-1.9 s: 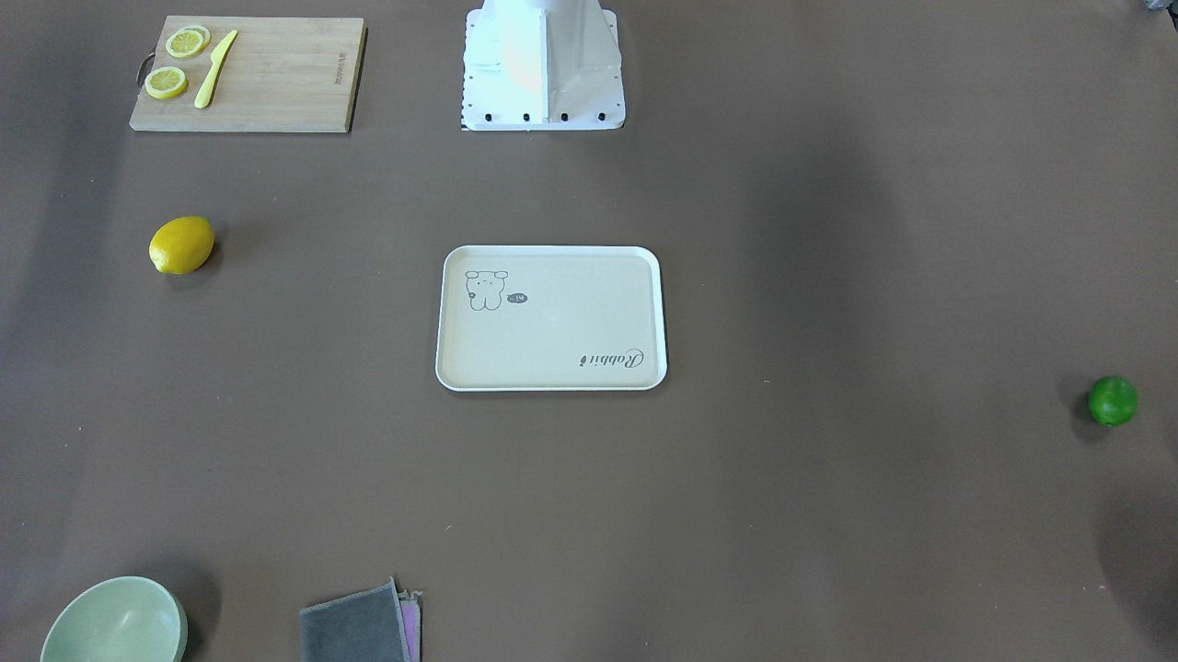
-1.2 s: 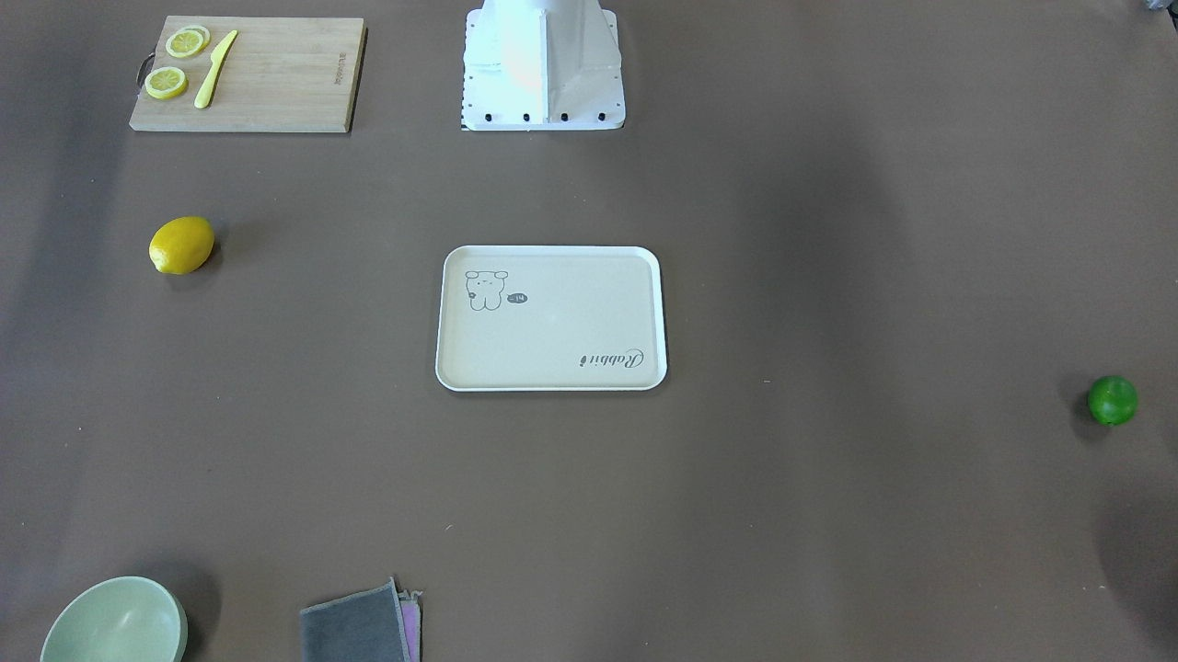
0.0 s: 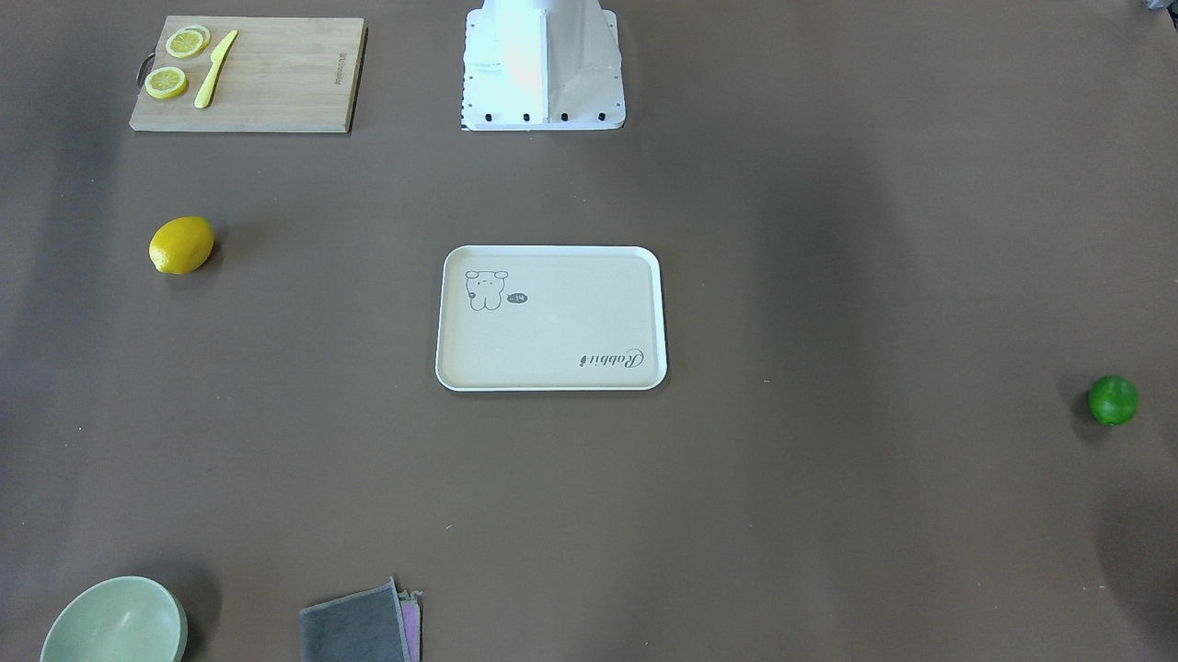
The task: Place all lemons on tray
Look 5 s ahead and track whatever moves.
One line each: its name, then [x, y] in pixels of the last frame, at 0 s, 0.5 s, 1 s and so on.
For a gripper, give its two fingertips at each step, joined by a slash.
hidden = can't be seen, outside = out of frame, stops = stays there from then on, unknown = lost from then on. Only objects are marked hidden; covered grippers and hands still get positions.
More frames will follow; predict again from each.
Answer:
green lime: [1112, 401] [1112, 401] [1112, 401] [1112, 401] [1112, 401] [1112, 401] [1111, 402] [1109, 408] [1036, 389] [912, 357] [790, 343]
robot's left gripper: outside outside/[1160, 291] outside/[1140, 366] outside/[1121, 380] [1166, 408]/[1094, 378] [1163, 410]/[1094, 383] [1149, 413]/[1090, 389] [1130, 422]/[1091, 405] [1094, 420]/[1055, 404] [914, 365]/[883, 349] [728, 326]/[699, 313]
robot's right gripper: outside outside [28, 253]/outside [101, 265]/[23, 270] [106, 265]/[28, 271] [106, 265]/[29, 270] [107, 265]/[29, 270] [108, 266]/[31, 272] [109, 266]/[32, 272] [112, 267]/[34, 273] [109, 273]/[29, 281]

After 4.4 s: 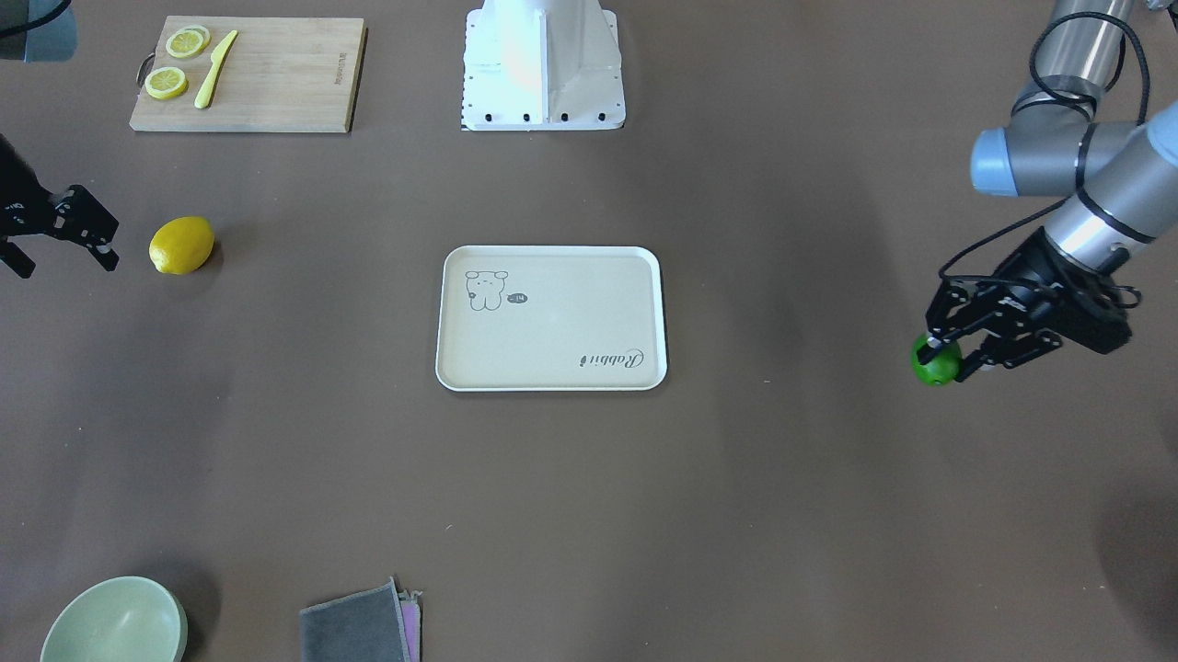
yellow lemon: [182, 245] [182, 245] [182, 245] [182, 245] [182, 245] [182, 245] [181, 246] [208, 248] [275, 253] [343, 258] [418, 269]
green lime: [937, 360] [815, 346] [693, 331] [599, 319] [587, 316] stops
robot's left gripper: [955, 377]/[923, 362] [764, 334]/[735, 320] [647, 305]/[619, 292] [667, 304]/[611, 278] [735, 314]/[677, 285] stops
robot's right gripper: [111, 266]/[34, 272] [110, 272]/[31, 279] [105, 277]/[24, 287] [115, 268]/[39, 279] [131, 244]/[62, 251] [154, 250]/[94, 240] [196, 252]/[141, 237] [220, 246]/[165, 233] [232, 246]/[193, 239] [336, 260]/[294, 251] [464, 278]/[421, 270]

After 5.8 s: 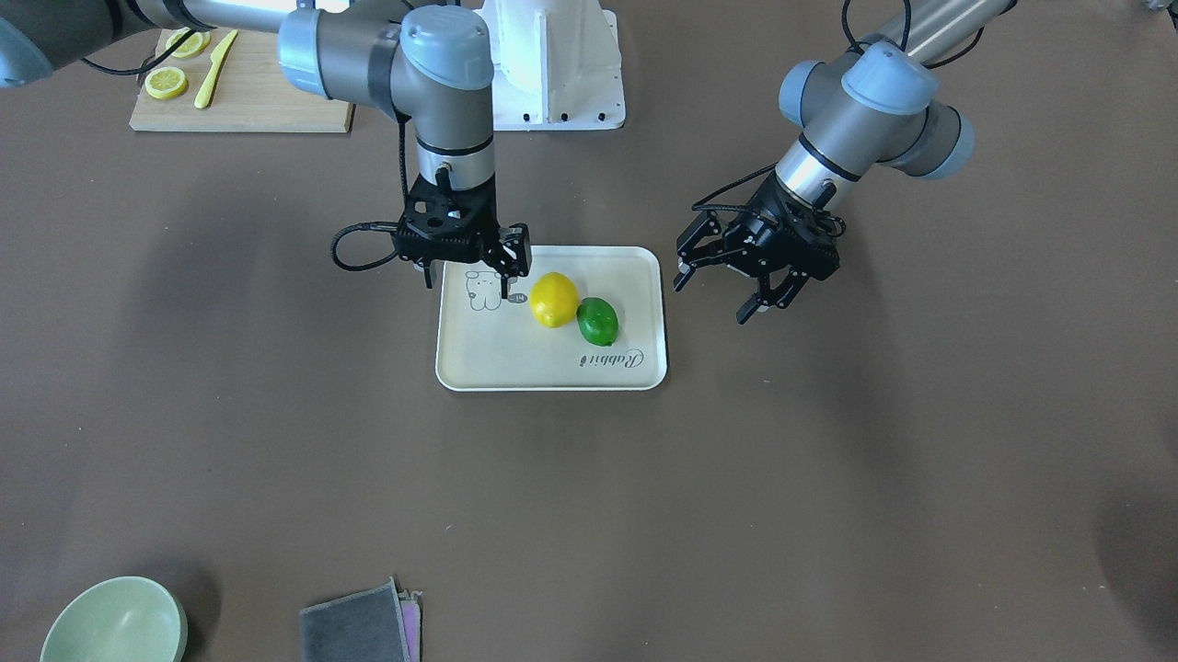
yellow lemon: [554, 300] [564, 304] [573, 309] stops
green lime: [596, 322] [608, 319] [620, 316] stops
robot's left gripper: [737, 316]/[679, 287] [740, 316]/[683, 287] [751, 320]/[694, 290] [829, 338]/[768, 304] [1048, 364]/[972, 322] outside outside outside stops
robot's right gripper: [502, 297]/[435, 287] [362, 291]/[284, 295] [160, 286]/[71, 296] outside outside outside stops

